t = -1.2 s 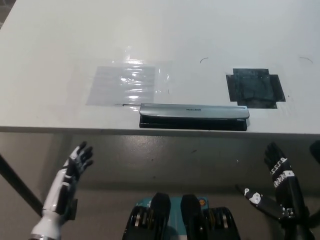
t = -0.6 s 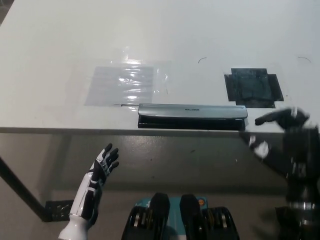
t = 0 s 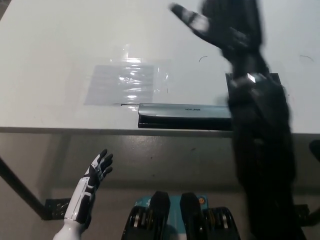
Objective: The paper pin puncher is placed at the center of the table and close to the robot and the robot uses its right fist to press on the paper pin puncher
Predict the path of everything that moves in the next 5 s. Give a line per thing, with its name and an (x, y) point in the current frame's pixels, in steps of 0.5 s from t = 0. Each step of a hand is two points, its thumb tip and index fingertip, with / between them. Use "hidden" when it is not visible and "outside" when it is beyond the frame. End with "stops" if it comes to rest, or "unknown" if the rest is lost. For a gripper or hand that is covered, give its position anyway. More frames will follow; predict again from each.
left robot hand: (91, 166)/(106, 150) (91, 166)/(105, 150) (90, 166)/(105, 149) (91, 168)/(106, 152) (92, 173)/(107, 157) (92, 175)/(107, 160) (93, 176)/(107, 161) (92, 176)/(106, 160) (92, 179)/(106, 164) (93, 185)/(108, 169) (94, 189)/(109, 173)
right robot hand: (171, 7)/(205, 6) (143, 33)/(169, 35) (155, 72)/(180, 73) (158, 89)/(182, 88) (152, 97)/(175, 93) (156, 94)/(181, 90) (189, 79)/(215, 78) (232, 142)/(257, 139) (245, 203)/(273, 181) (238, 225)/(270, 180) (236, 229)/(267, 184)

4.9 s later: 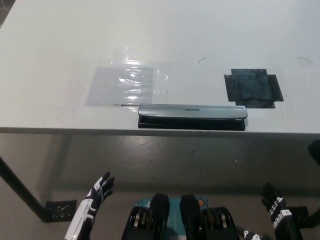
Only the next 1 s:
right robot hand: (237, 229)/(267, 184) (235, 231)/(265, 186) (232, 231)/(261, 184)

